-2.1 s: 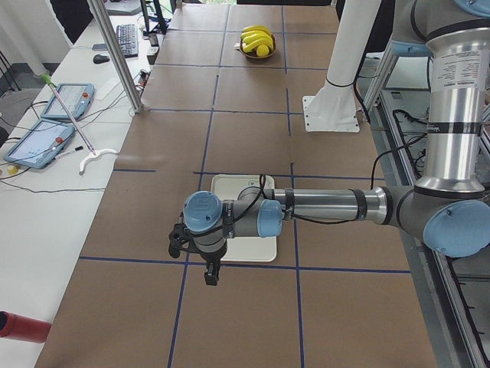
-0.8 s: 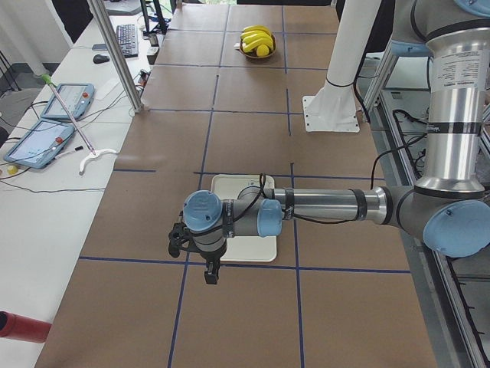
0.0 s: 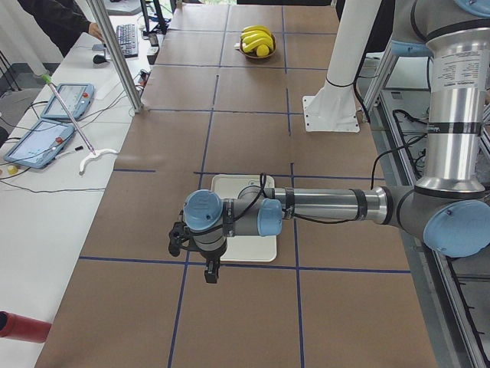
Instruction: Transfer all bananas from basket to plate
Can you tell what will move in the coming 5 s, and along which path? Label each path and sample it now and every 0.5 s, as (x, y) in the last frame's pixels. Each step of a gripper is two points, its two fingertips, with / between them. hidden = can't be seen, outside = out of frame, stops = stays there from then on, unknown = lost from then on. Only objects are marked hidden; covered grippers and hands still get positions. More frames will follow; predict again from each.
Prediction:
yellow banana: (257, 30) (257, 30) (257, 30) (257, 30) (257, 30) (257, 30) (257, 30) (257, 30) (257, 30) (258, 27) (260, 18)
robot's left gripper: (216, 276)/(220, 247) (218, 273)/(221, 244) (219, 268)/(222, 239) (219, 268)/(222, 239) (218, 267)/(222, 239) (218, 266)/(220, 237) stops
robot's right gripper: outside (246, 1)/outside (254, 14)/(254, 9) (260, 24)/(259, 18) (262, 29)/(261, 24) (263, 30)/(262, 25) (264, 30)/(263, 25) (264, 31)/(263, 26) (264, 32)/(263, 27) (264, 32)/(263, 29) (265, 26)/(265, 24)

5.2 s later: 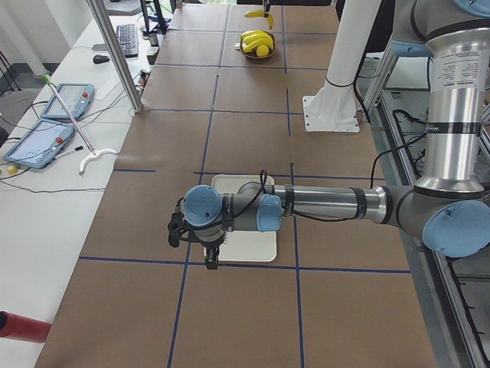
yellow banana: (260, 15) (247, 12) (233, 8) (219, 4) (229, 29) (240, 56) hidden hidden hidden hidden hidden
robot's left gripper: (215, 262)/(218, 233) (214, 255)/(216, 227) (200, 213)/(204, 188) (203, 152)/(204, 132) (211, 116)/(209, 96) (224, 89)/(221, 69) (236, 74)/(233, 54) (239, 71)/(237, 51) (242, 70)/(240, 51) (242, 69)/(240, 53) (242, 66)/(241, 59)
robot's right gripper: (267, 20)/(266, 17) outside outside (224, 17)/(225, 16) (235, 47)/(236, 46) (249, 60)/(249, 61) (252, 63)/(252, 64) (255, 65)/(255, 66) stops

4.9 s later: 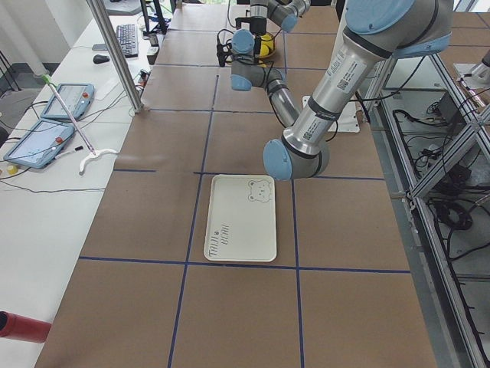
yellow banana: hidden hidden (229, 99) (223, 149) (230, 202) (233, 229) stops
robot's left gripper: (242, 65)/(241, 58) (238, 68)/(237, 61) (220, 103)/(218, 96) (212, 161)/(211, 154) (219, 212)/(219, 204) (223, 234)/(222, 227) (224, 234)/(223, 227) (226, 231)/(226, 224) (227, 232)/(226, 217) (226, 208)/(225, 188) (222, 185)/(220, 165)
robot's right gripper: (257, 65)/(256, 66) (257, 60)/(256, 62) (249, 47)/(249, 50) (235, 37)/(237, 39) (232, 36)/(234, 34) (232, 36)/(234, 33) (232, 36)/(234, 33) (233, 36)/(234, 33) (232, 35)/(234, 32) (239, 29)/(239, 24) (250, 25)/(248, 18)

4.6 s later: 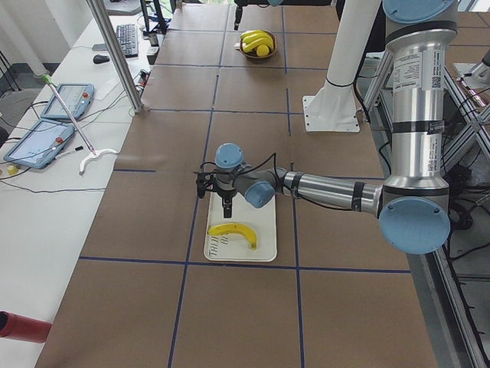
robot's left gripper: (225, 200)/(224, 180) (221, 182)/(220, 162) (224, 172)/(222, 153) (224, 169)/(222, 150) stops
robot's right gripper: (243, 28)/(241, 21) (251, 25)/(250, 18) (256, 26)/(254, 19) (260, 29)/(259, 23) (263, 32)/(262, 27) (262, 33)/(261, 29) (260, 34)/(260, 30) stops

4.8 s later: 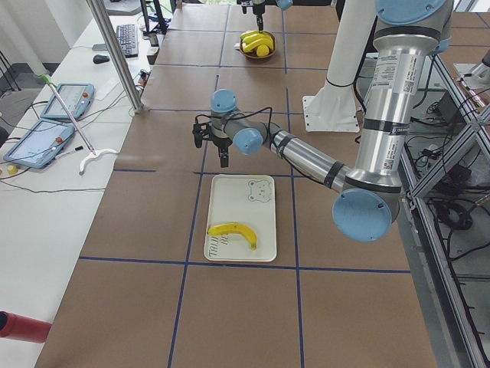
yellow banana: (256, 35) (256, 31) (256, 27) (252, 8) (249, 19) (245, 34) (246, 47) (253, 58) (259, 64) (262, 66) (263, 66)
robot's left gripper: (224, 167)/(221, 148) (224, 166)/(222, 148) (224, 166)/(222, 147) (226, 163)/(223, 145) (226, 154)/(224, 136) (232, 120)/(228, 102) (237, 96)/(234, 76) (241, 81)/(238, 60) (246, 74)/(243, 54) (250, 73)/(247, 54) (252, 73)/(249, 56)
robot's right gripper: (262, 36)/(261, 34) (262, 33)/(261, 30) (262, 24)/(261, 22) (259, 10)/(259, 9) outside (242, 24)/(242, 24) (253, 49)/(252, 49) (260, 60)/(258, 60) (265, 66)/(264, 66) stops

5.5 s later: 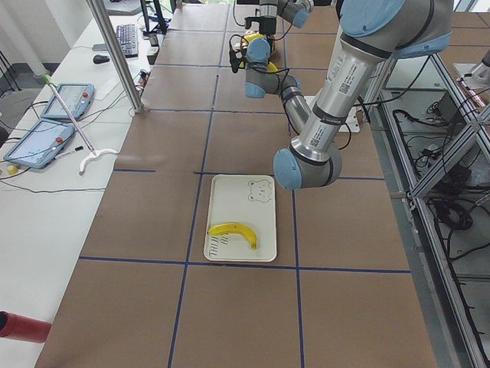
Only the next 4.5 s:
yellow banana: (263, 66) (256, 69) (252, 111) (249, 157) (245, 201) (242, 212) (240, 219) stops
robot's left gripper: (251, 68)/(250, 61) (248, 73)/(246, 65) (237, 107)/(235, 100) (236, 169)/(234, 163) (236, 204)/(234, 198) (231, 215)/(231, 210) (226, 217)/(225, 201) (225, 193)/(224, 175) (228, 163)/(225, 146) (233, 153)/(229, 136)
robot's right gripper: (268, 64)/(265, 65) (267, 58)/(265, 60) (256, 50)/(255, 51) (246, 43)/(247, 43) (244, 41)/(245, 41) (243, 41)/(245, 40) (243, 39)/(244, 39) (246, 36)/(248, 34) (257, 33)/(256, 27) (261, 31)/(260, 25)

